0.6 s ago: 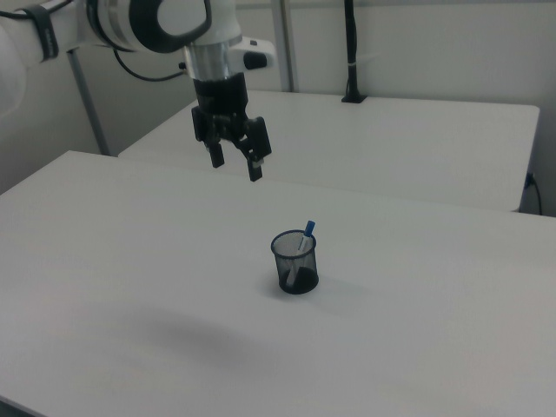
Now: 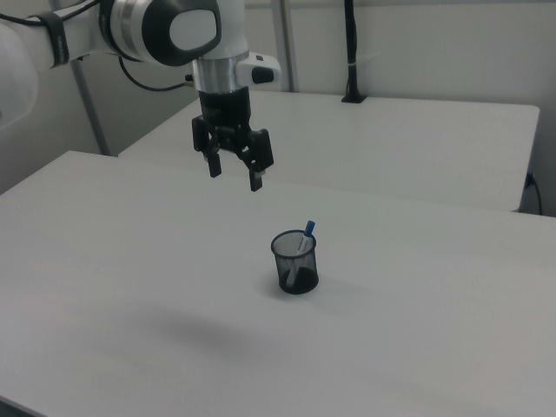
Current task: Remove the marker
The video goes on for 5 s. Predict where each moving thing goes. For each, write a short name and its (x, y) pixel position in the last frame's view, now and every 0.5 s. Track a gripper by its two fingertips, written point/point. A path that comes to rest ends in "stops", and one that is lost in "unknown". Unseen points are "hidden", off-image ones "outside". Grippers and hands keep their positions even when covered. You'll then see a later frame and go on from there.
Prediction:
blue and white marker: (301, 254) (301, 254) (301, 254) (301, 254) (301, 251) (301, 234) (301, 216) (280, 207) (216, 213) (159, 221) (174, 263)
gripper: (257, 189)/(219, 176) (277, 179)/(240, 166) (314, 198)/(281, 186) (328, 220)/(299, 209) (326, 224)/(306, 217) (318, 231)/(305, 227) (316, 221)/(309, 219) (304, 151)/(298, 149) (236, 142)/(229, 140) (173, 196)/(166, 194) (186, 252)/(180, 250)

